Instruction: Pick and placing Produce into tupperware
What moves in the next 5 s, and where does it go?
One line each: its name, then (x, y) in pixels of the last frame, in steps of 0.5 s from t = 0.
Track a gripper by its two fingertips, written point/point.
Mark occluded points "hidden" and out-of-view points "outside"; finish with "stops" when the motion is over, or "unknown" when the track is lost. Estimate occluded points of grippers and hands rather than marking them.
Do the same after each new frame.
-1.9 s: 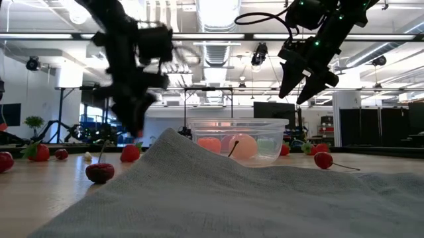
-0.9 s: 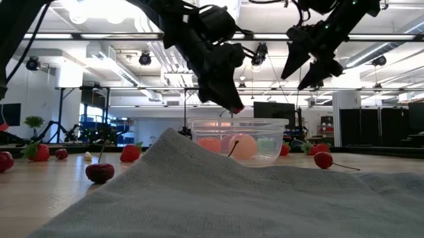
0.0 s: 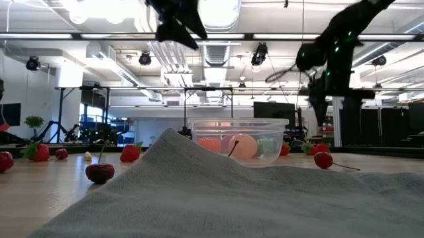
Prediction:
red strawberry: (322, 149) (322, 149) (322, 149) (323, 149) (324, 149) (308, 133) (281, 106) (256, 118) (252, 148) (256, 150) (256, 150)
robot's left gripper: (197, 47)/(205, 38) (187, 26)/(194, 16) (187, 27)/(193, 17) (187, 28)/(193, 18) (187, 28)/(193, 18) (187, 28)/(193, 18) (187, 28)/(193, 18) (187, 28)/(194, 18) (178, 36)/(185, 27) (151, 71)/(158, 65) (129, 114)/(132, 110)
robot's right gripper: (322, 127)/(344, 126) (311, 143)/(333, 141) (316, 150)/(338, 147) (319, 150)/(334, 148) (320, 150)/(333, 148) (319, 146)/(329, 145) (284, 101)/(292, 107) (256, 105)/(263, 114) (235, 88)/(248, 101) (248, 77)/(262, 85) (252, 77)/(266, 85)

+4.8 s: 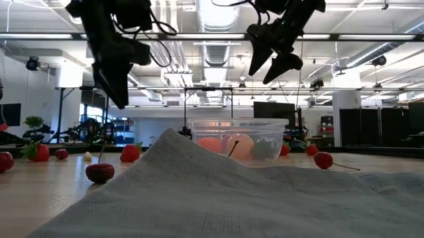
red strawberry: (131, 153) (131, 153) (131, 153) (131, 153) (131, 153) (131, 153) (131, 153) (131, 153) (141, 141) (166, 113) (207, 86)
robot's left gripper: (123, 108)/(126, 105) (134, 113)/(138, 108) (129, 116)/(142, 109) (146, 124)/(157, 116) (146, 131)/(150, 124) (128, 148)/(122, 148) (131, 155)/(125, 157) (130, 158)/(126, 160) (133, 157)/(131, 158) (164, 118)/(164, 118) (206, 94)/(207, 93)
robot's right gripper: (252, 76)/(265, 84) (252, 77)/(265, 84) (252, 77)/(265, 84) (252, 77)/(265, 84) (254, 78)/(267, 86) (256, 79)/(268, 86) (256, 79)/(268, 86) (256, 80)/(268, 87) (257, 81)/(269, 87) (258, 82)/(271, 88) (267, 76)/(282, 80)

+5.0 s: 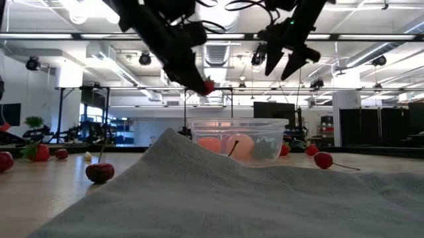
red strawberry: (311, 149) (311, 149) (311, 149) (311, 149) (311, 149) (312, 149) (313, 149) (308, 140) (278, 104) hidden hidden
robot's left gripper: (206, 94)/(207, 93) (208, 107)/(216, 102) (186, 61)/(194, 47) (178, 37)/(185, 17) (181, 46)/(189, 29) (181, 46)/(190, 28) (181, 46)/(189, 28) (181, 47)/(189, 29) (174, 53)/(182, 37) (165, 53)/(172, 37) (156, 65)/(171, 55)
robot's right gripper: (267, 76)/(282, 80) (294, 69)/(310, 72) (313, 115)/(324, 113) (314, 144)/(321, 141) (308, 146)/(314, 144) (308, 154)/(314, 152) (309, 155)/(314, 153) (311, 150)/(315, 150) (267, 99)/(272, 106) (243, 108)/(252, 116) (253, 70)/(267, 74)

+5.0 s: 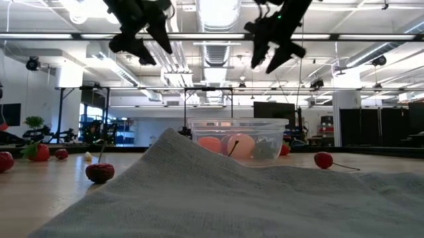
round pinkish-red fruit: hidden hidden hidden hidden hidden hidden (203, 114) (207, 111) (211, 108) (219, 147) (217, 147)
robot's left gripper: (156, 65)/(171, 55) (170, 106)/(186, 100) (172, 132)/(188, 129) (171, 144)/(187, 142) (174, 146)/(189, 144) (175, 150)/(186, 149) (191, 133)/(199, 131) (216, 102)/(217, 96) (209, 118)/(212, 111) (200, 115)/(207, 105) (183, 55)/(194, 46)
robot's right gripper: (253, 70)/(267, 74) (285, 67)/(300, 69) (287, 69)/(302, 71) (288, 69)/(303, 71) (288, 69)/(303, 70) (289, 69)/(303, 70) (289, 69)/(303, 70) (291, 72)/(305, 73) (291, 72)/(305, 73) (290, 85)/(306, 89) (288, 123)/(303, 127)

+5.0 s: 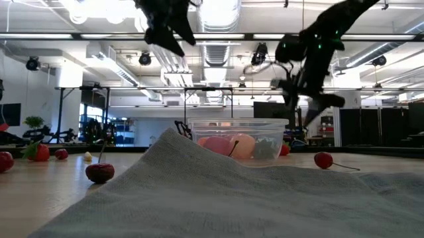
red strawberry: (284, 149) (284, 149) (284, 149) (286, 148) (288, 147) (274, 130) (256, 116) (261, 145) stops
robot's left gripper: (183, 55)/(194, 46) (172, 47)/(183, 36) (168, 57)/(179, 47) (168, 56)/(179, 46) (168, 56)/(179, 46) (169, 56)/(180, 46) (169, 58)/(179, 49) (160, 65)/(170, 58) (111, 88)/(123, 89) (79, 136)/(107, 134) (79, 148)/(109, 147)
robot's right gripper: (288, 123)/(303, 127) (281, 143)/(295, 144) (280, 150)/(293, 150) (280, 150)/(291, 150) (283, 151)/(292, 151) (272, 124)/(280, 127) (251, 112)/(257, 116) (242, 101)/(254, 109) (244, 75)/(258, 81) (256, 74)/(270, 79) (256, 76)/(270, 80)

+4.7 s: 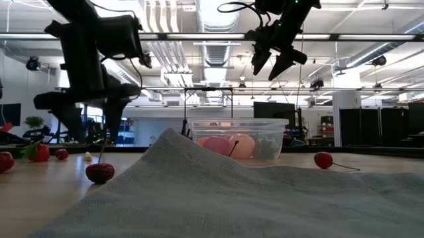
yellow baby corn: (87, 157) (89, 157) (90, 157) (94, 156) (127, 143) (183, 124) (204, 128) hidden hidden hidden hidden
robot's left gripper: (84, 142)/(114, 139) (77, 152)/(104, 152) (80, 160)/(97, 162) (89, 160)/(95, 160) (100, 157)/(102, 157) (191, 113)/(192, 113) (218, 125)/(220, 124) (187, 112)/(195, 111) (151, 91)/(159, 90) (126, 73)/(135, 74) (126, 72)/(133, 74)
robot's right gripper: (256, 75)/(270, 80) (257, 78)/(271, 82) (258, 79)/(272, 83) (258, 79)/(271, 83) (258, 79)/(271, 83) (259, 80)/(272, 84) (264, 82)/(278, 86) (273, 97)/(281, 99) (276, 123)/(279, 120) (271, 121)/(274, 120) (269, 123)/(273, 123)

